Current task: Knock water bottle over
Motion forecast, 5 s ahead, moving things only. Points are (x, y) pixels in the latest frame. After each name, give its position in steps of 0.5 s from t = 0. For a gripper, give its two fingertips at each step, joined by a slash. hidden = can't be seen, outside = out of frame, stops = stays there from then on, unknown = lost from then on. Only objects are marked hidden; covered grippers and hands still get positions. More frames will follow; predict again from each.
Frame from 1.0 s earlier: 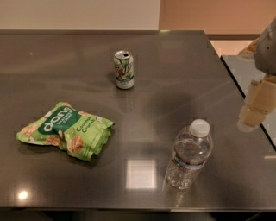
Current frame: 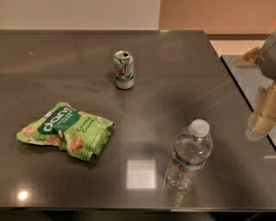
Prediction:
clear plastic water bottle: (189, 155) (189, 155) (189, 155) (189, 155) (189, 155) (186, 149) (191, 133) (201, 111) (209, 98) (212, 101) (209, 107)
robot gripper: (235, 64)/(253, 137) (216, 82)/(246, 159) (198, 100)/(233, 183) (186, 109)/(221, 191) (177, 116)/(207, 186) (174, 123)/(191, 166) (181, 112)/(191, 144) (192, 91)/(198, 120) (200, 80)/(204, 106) (200, 84)/(205, 109) (194, 92)/(204, 115)

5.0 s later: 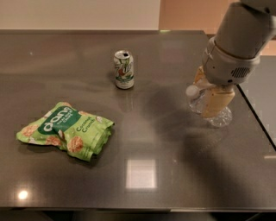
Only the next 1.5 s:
clear plastic water bottle: (209, 107) (207, 112) (204, 116) (202, 119)
robot gripper: (194, 92)/(204, 115) (188, 98)/(200, 124) (183, 106)/(197, 132) (181, 110)/(194, 137)

